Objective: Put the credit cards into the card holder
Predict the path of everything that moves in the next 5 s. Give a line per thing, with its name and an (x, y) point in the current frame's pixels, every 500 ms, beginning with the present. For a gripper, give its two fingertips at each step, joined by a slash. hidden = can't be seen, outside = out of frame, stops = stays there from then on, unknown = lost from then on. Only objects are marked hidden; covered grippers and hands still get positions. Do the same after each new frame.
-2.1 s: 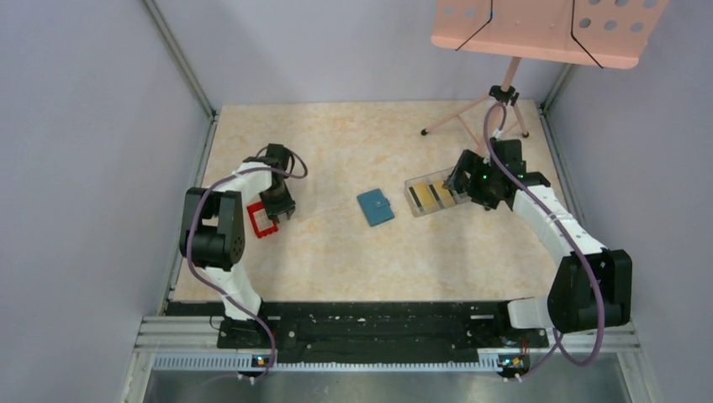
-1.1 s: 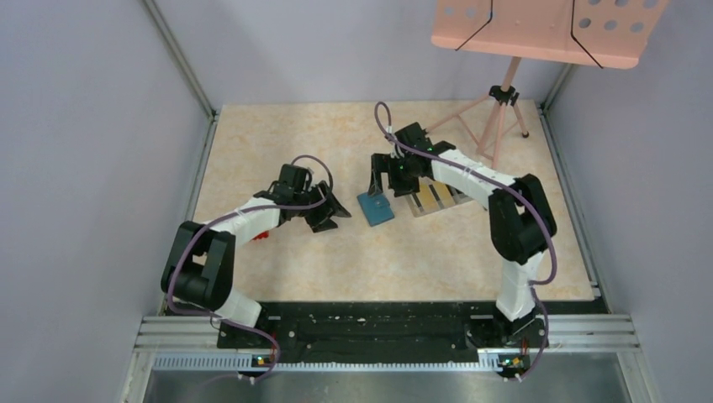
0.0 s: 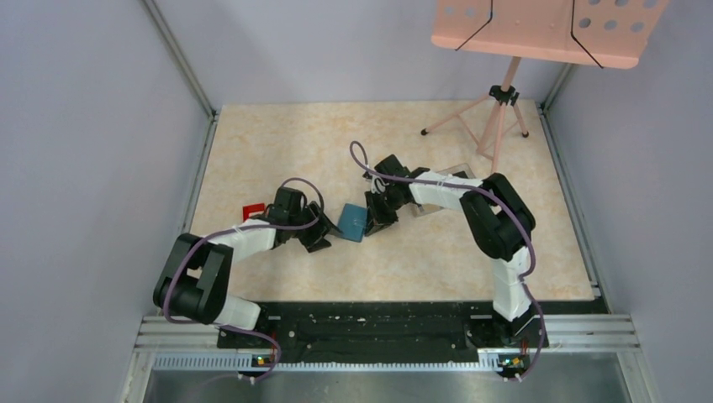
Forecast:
blue card holder wallet: (352, 223) (353, 225) (359, 230) (357, 233) (354, 218) (350, 220) (350, 229) (353, 236) (354, 235) (359, 239) (365, 250)
robot's left gripper: (330, 243)/(341, 232) (325, 227)/(341, 216) (350, 231)/(360, 223) (347, 245)/(356, 236) (350, 221)/(354, 216) (347, 221)/(347, 220) (348, 231)/(348, 230) (351, 237)/(352, 236) (352, 236)/(353, 235) (357, 239)/(358, 238) (364, 253)/(365, 252)
robot's right gripper: (365, 234)/(366, 234) (365, 224)/(379, 225) (363, 224)/(370, 227) (366, 226)/(366, 226) (361, 204)/(361, 204) (360, 196)/(369, 201) (362, 224)/(380, 218) (354, 241)/(369, 231) (361, 234)/(367, 230) (366, 235)/(371, 231) (381, 210)/(387, 207)

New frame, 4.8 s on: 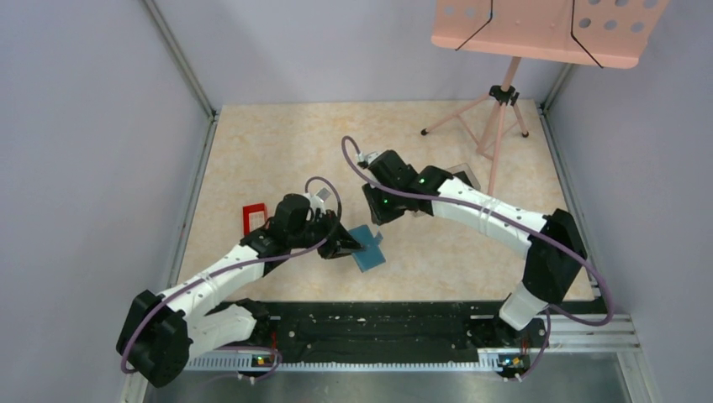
blue card holder wallet: (365, 248) (364, 255) (363, 259) (363, 259) (354, 247) (352, 228) (367, 241) (377, 227) (364, 227) (363, 230) (363, 237)
robot's left gripper: (363, 248)/(364, 247) (362, 255)/(363, 255) (360, 260)/(361, 259) (360, 260)/(361, 259) (349, 262)/(362, 255) (317, 226)/(342, 227) (336, 218)/(354, 235) (353, 225)/(367, 235) (344, 213)/(359, 230) (347, 218)/(362, 233) (339, 214)/(357, 232)
robot's right gripper: (374, 220)/(379, 217) (378, 211)/(396, 205) (370, 242)/(385, 233) (372, 254)/(382, 249) (374, 250)/(374, 250) (363, 209)/(363, 209) (374, 216)/(374, 215) (371, 213)/(371, 212) (369, 209)/(370, 209) (365, 210)/(365, 210) (364, 220)/(364, 220)

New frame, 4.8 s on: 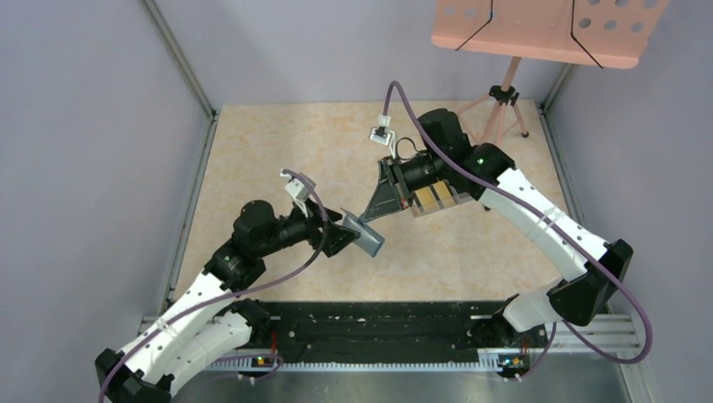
blue card holder wallet: (362, 233) (364, 246) (365, 252) (365, 254) (369, 252) (374, 253) (373, 254) (374, 256) (387, 250) (420, 241) (443, 244)
robot's left gripper: (342, 216)/(359, 232) (345, 219)/(359, 239) (354, 229)/(358, 236) (340, 219)/(354, 244) (349, 216)/(361, 246) (363, 230)/(365, 240) (364, 240)/(364, 240) (366, 244)/(366, 244) (364, 227)/(373, 241) (369, 206)/(389, 210) (400, 203)/(420, 194)
robot's right gripper: (363, 217)/(363, 216) (365, 226)/(365, 226) (370, 219)/(370, 219) (372, 226)/(372, 226) (375, 232)/(375, 232) (375, 230)/(375, 230) (375, 226)/(376, 222) (378, 252)/(381, 241) (378, 248)/(378, 247) (428, 229)/(429, 228) (452, 238)/(452, 238)

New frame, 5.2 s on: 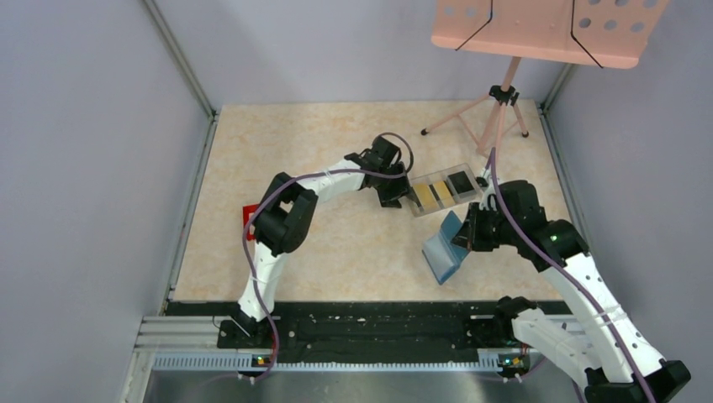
blue card holder wallet: (447, 248) (445, 243) (428, 236) (419, 248) (413, 241) (415, 248) (416, 248) (416, 249) (417, 251) (418, 254) (420, 257)
clear tray with cards: (442, 190) (438, 195) (381, 211) (340, 238) stops
robot's left gripper: (400, 205)/(414, 199) (402, 203)/(405, 202) (346, 224)/(348, 223) (302, 245)/(303, 245) (295, 231)/(316, 227) (330, 232)/(350, 230) (383, 240)/(398, 240) (394, 246)/(404, 246) (392, 256)/(396, 256) stops
robot's right gripper: (453, 240)/(454, 240) (451, 235)/(452, 235) (434, 227)/(434, 227) (424, 241)/(424, 241) (418, 233)/(419, 234) (427, 226)/(448, 236) (426, 225)/(433, 226) (409, 246)/(410, 246) (402, 256)/(403, 256) (414, 245)/(415, 245) (426, 255)/(426, 255)

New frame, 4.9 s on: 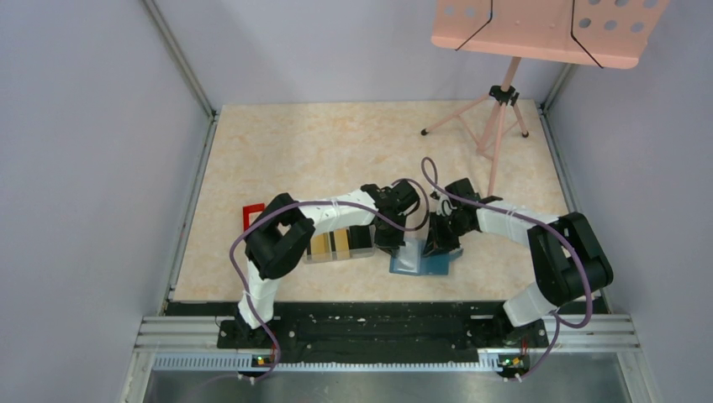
robot's left gripper: (395, 255)/(395, 255) (388, 256)/(402, 257) (392, 258)/(408, 257) (394, 252)/(411, 251) (401, 253)/(418, 252) (403, 257)/(416, 256) (414, 254)/(414, 254) (405, 255)/(418, 254) (424, 258)/(442, 254) (428, 258)/(447, 254) (409, 236)/(427, 229)
robot's right gripper: (425, 254)/(425, 254) (427, 255)/(427, 255) (425, 255)/(426, 255) (425, 255)/(425, 256) (424, 256)/(425, 256) (424, 256)/(424, 256) (423, 256)/(423, 256) (424, 226)/(424, 226) (443, 213)/(443, 213) (445, 214)/(445, 214) (436, 214)/(437, 215)

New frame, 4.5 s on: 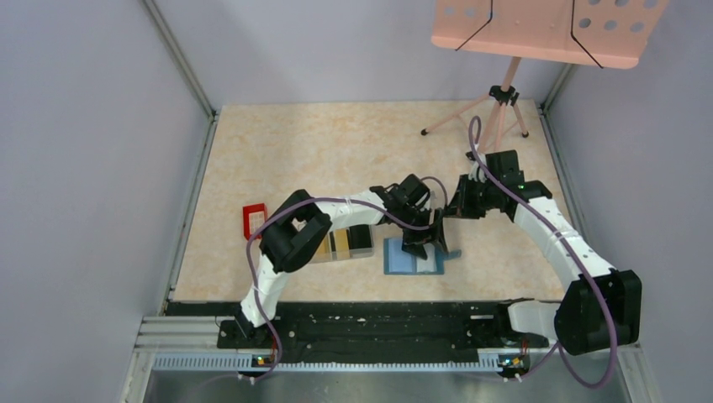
robot's left gripper: (427, 257)/(447, 253) (407, 234)/(425, 227) (349, 233)/(366, 224) (340, 240)/(353, 236) (354, 239)/(354, 238) (352, 241)/(357, 240) (354, 242)/(354, 242) (355, 239)/(355, 239) stops
robot's right gripper: (445, 214)/(445, 214) (436, 215)/(436, 215) (395, 228)/(396, 228) (373, 235)/(377, 236) stops

